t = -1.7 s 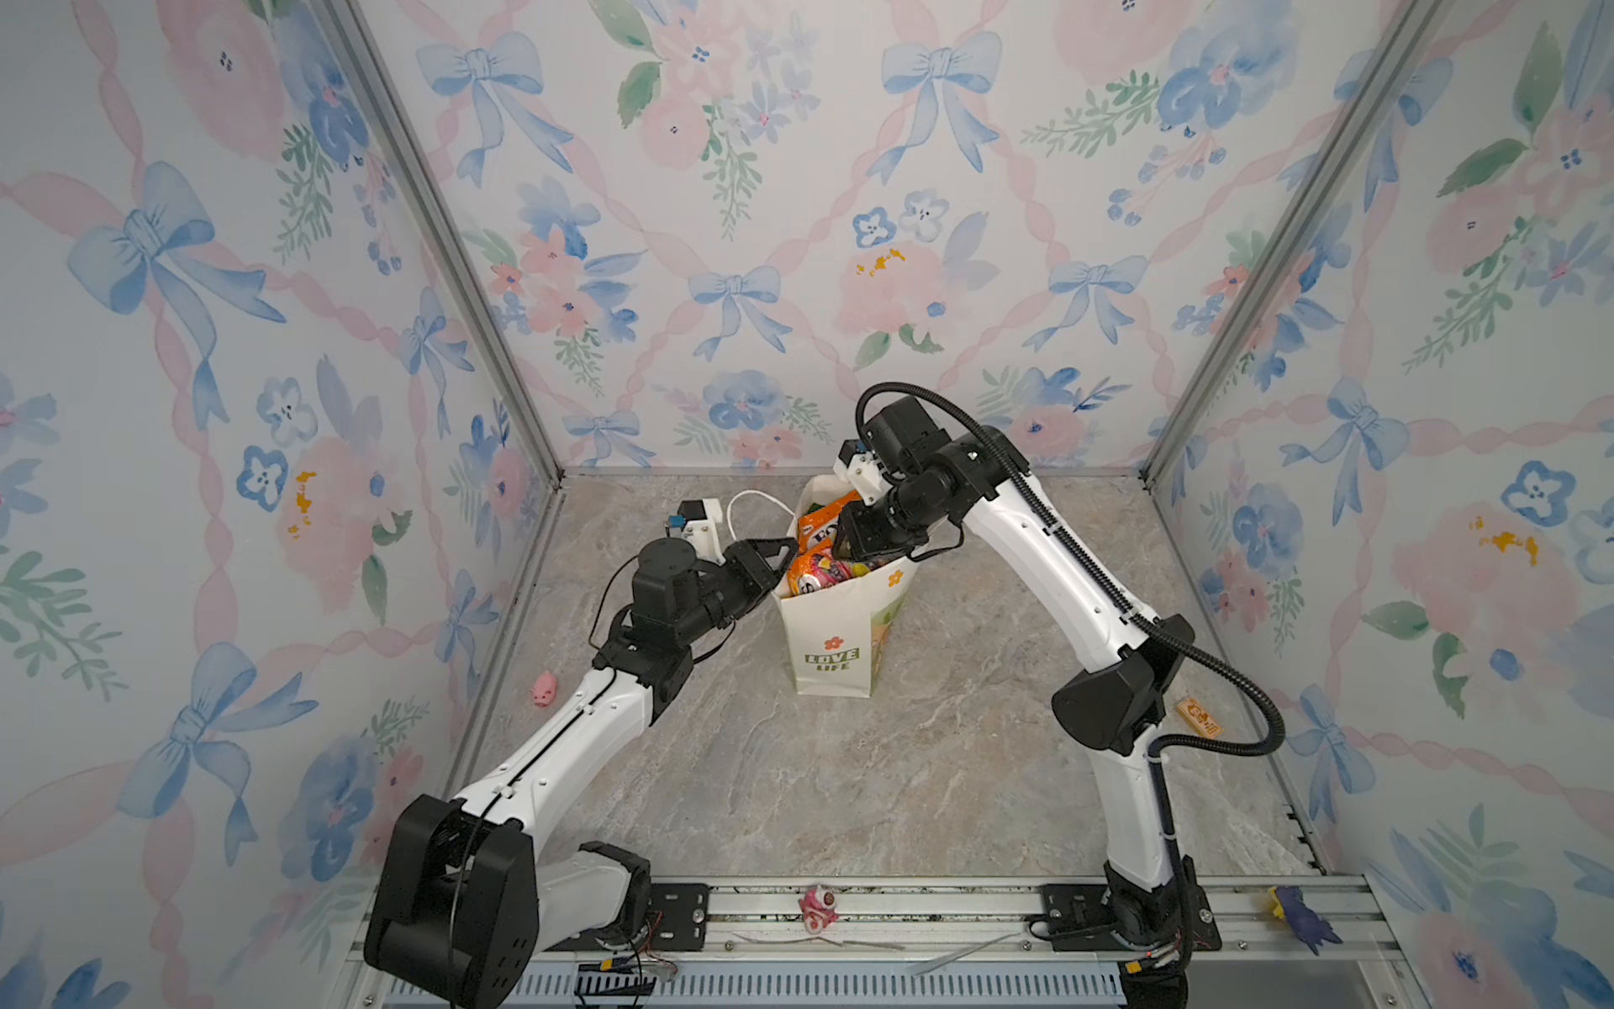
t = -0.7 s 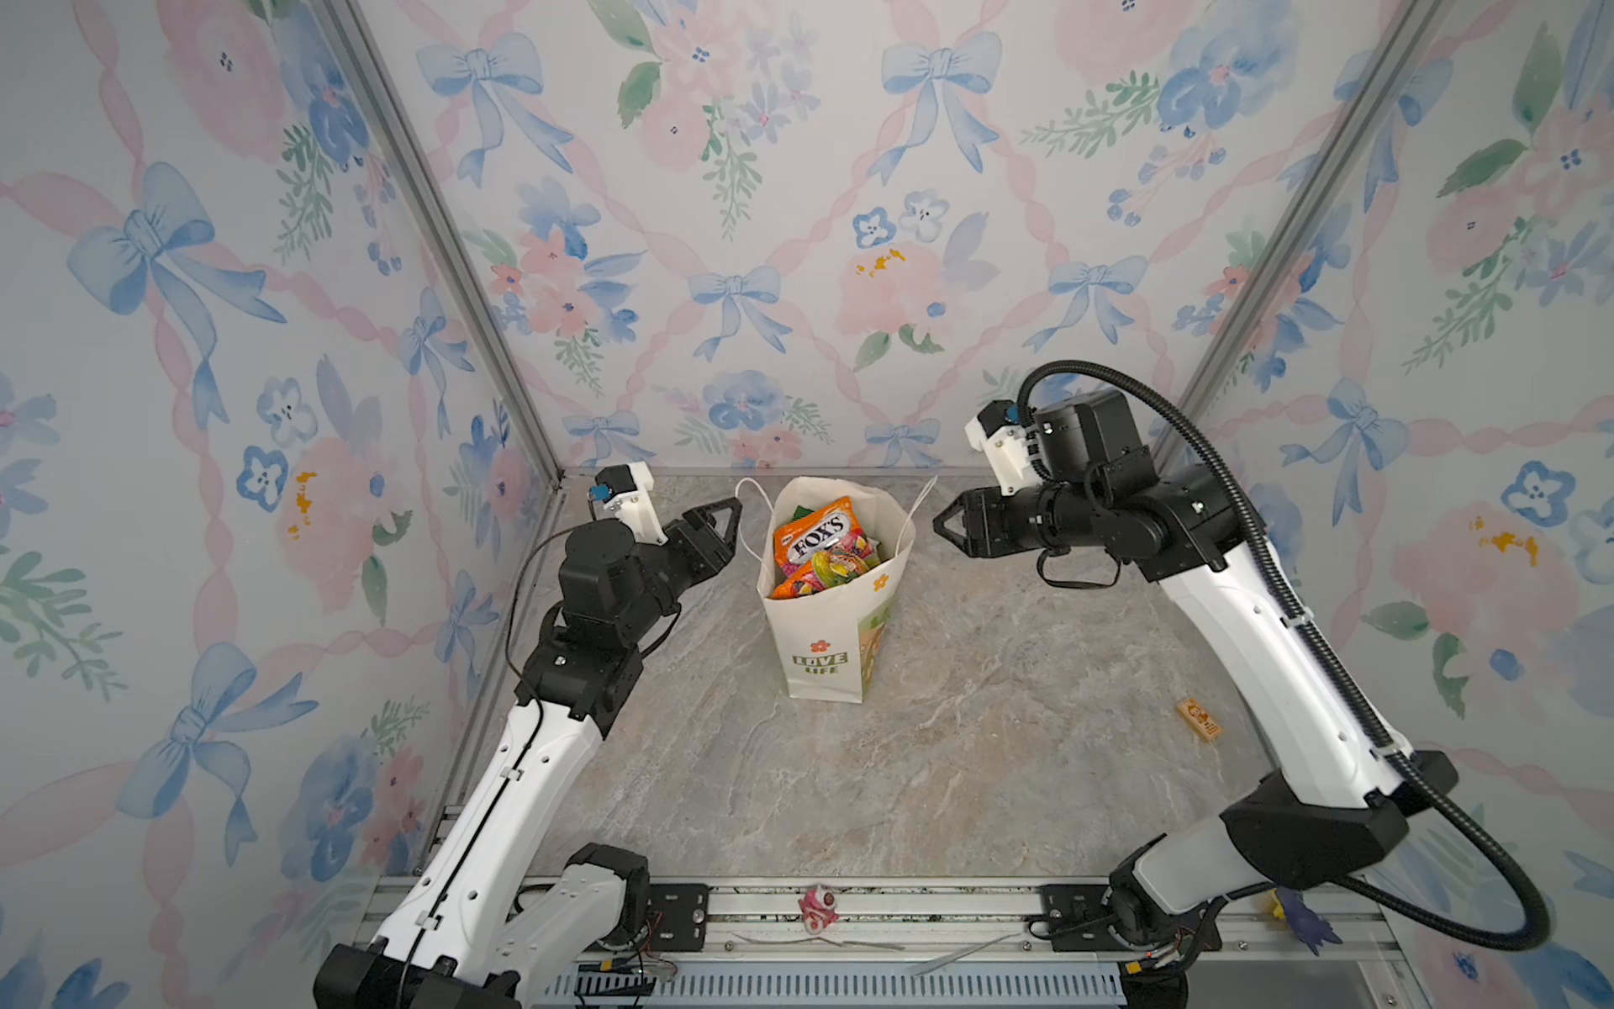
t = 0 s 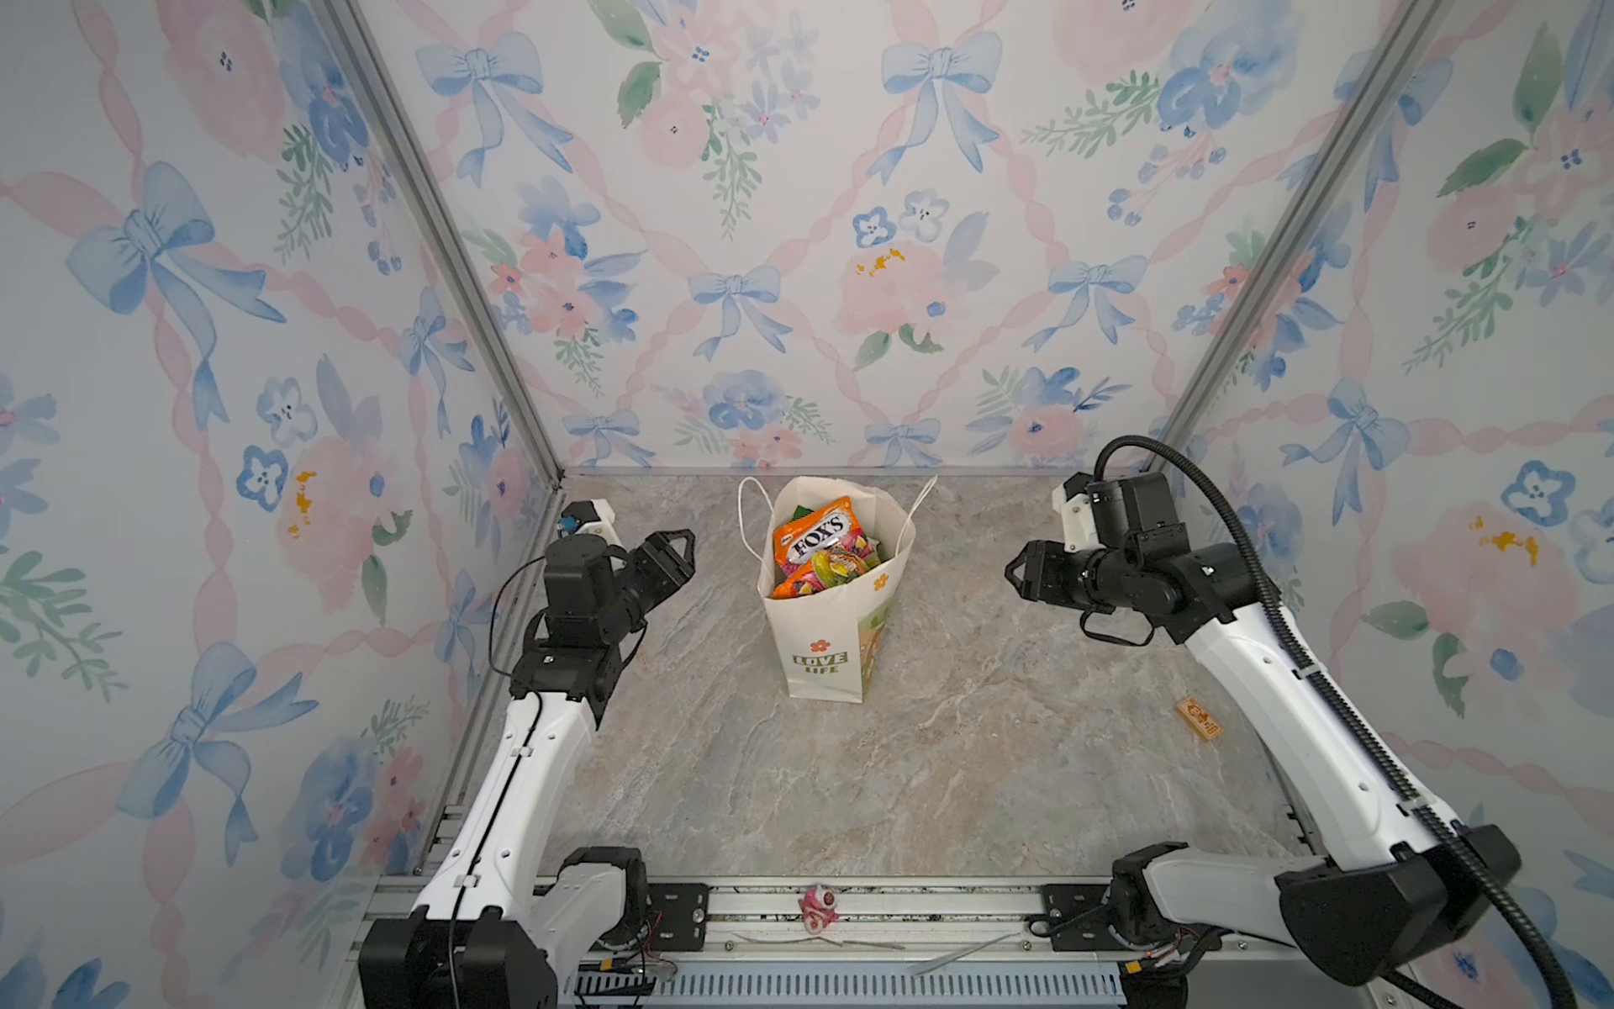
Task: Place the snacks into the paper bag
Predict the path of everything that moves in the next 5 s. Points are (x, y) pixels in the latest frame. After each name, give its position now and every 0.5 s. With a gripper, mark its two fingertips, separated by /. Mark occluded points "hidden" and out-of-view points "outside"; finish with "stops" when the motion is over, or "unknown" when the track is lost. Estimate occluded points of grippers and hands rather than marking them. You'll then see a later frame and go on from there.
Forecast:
robot's left gripper: (664, 556)/(691, 535) (657, 584)/(700, 551) (678, 593)/(724, 566) (716, 607)/(764, 585) (735, 590)/(785, 571) (731, 582)/(783, 564) (689, 566)/(742, 545) (643, 546)/(704, 527) (626, 568)/(690, 554) (593, 592)/(657, 577) (594, 607)/(657, 594)
robot's right gripper: (1009, 571)/(1043, 578) (979, 572)/(1026, 580) (920, 582)/(967, 584) (896, 571)/(943, 573) (881, 568)/(928, 567) (898, 568)/(946, 567) (931, 553)/(981, 549) (1010, 534)/(1060, 529) (1000, 576)/(1046, 566) (1010, 584)/(1062, 578) (1028, 602)/(1082, 601)

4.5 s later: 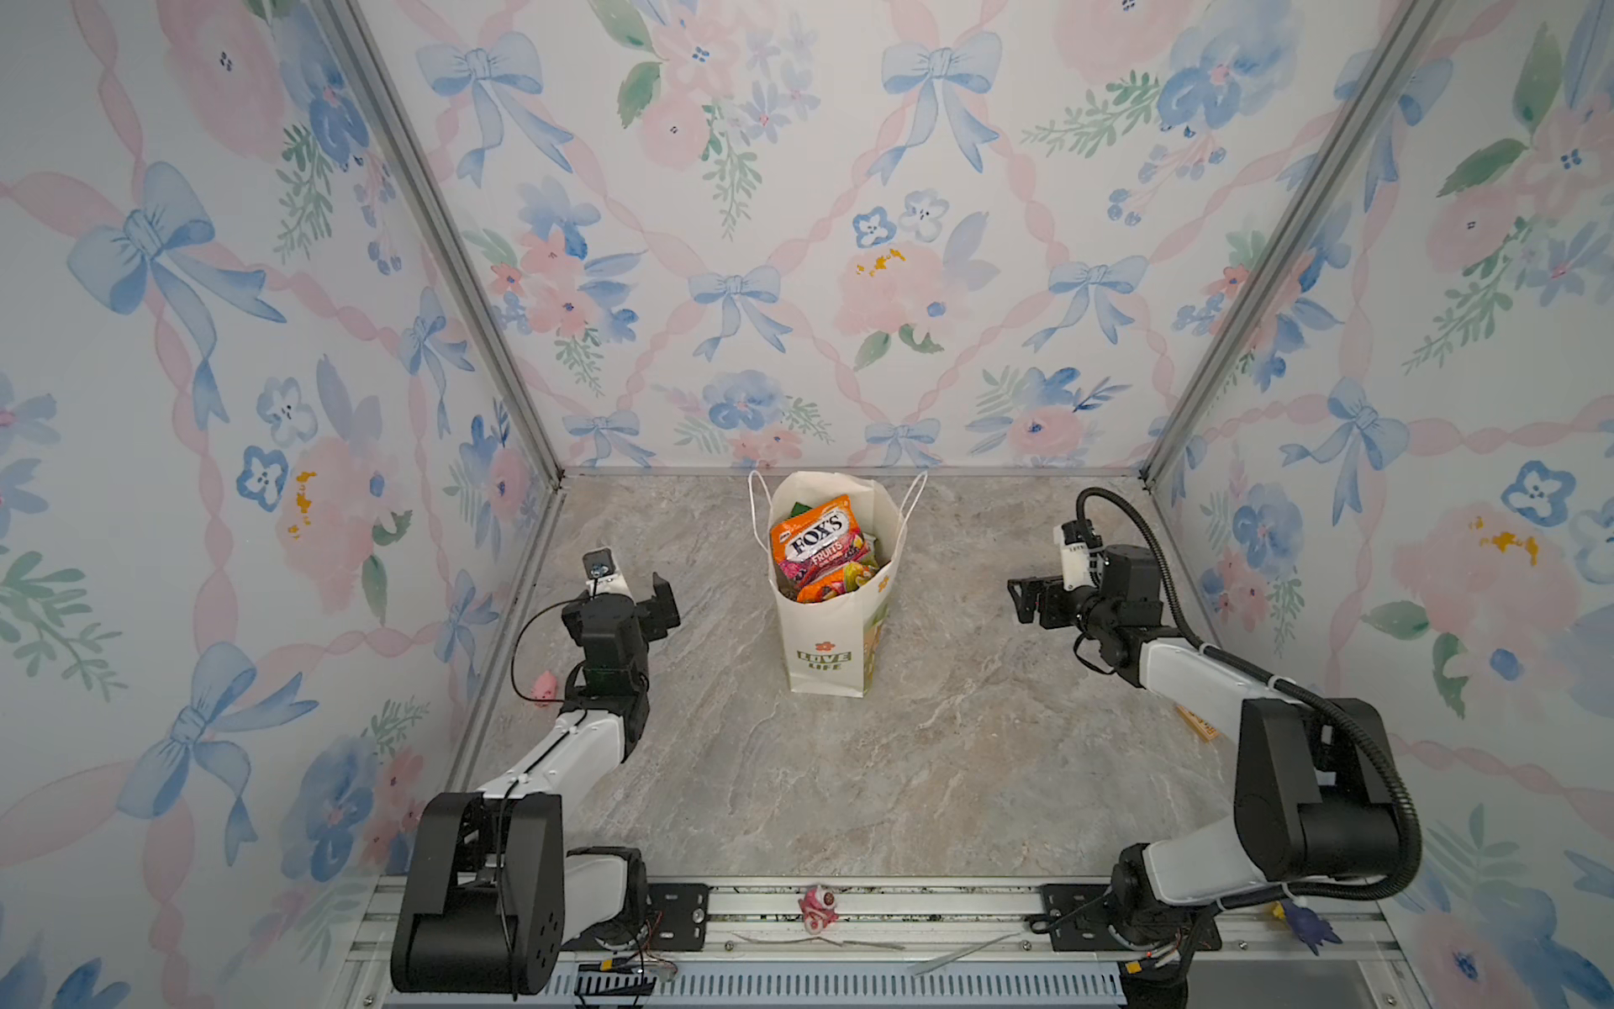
robot's left gripper: (593, 592)/(657, 577) (594, 607)/(657, 594) (615, 609)/(676, 603) (621, 615)/(682, 612) (628, 612)/(689, 613) stops
robot's right gripper: (1010, 584)/(1062, 578) (1028, 602)/(1082, 601) (1034, 604)/(1091, 605) stops

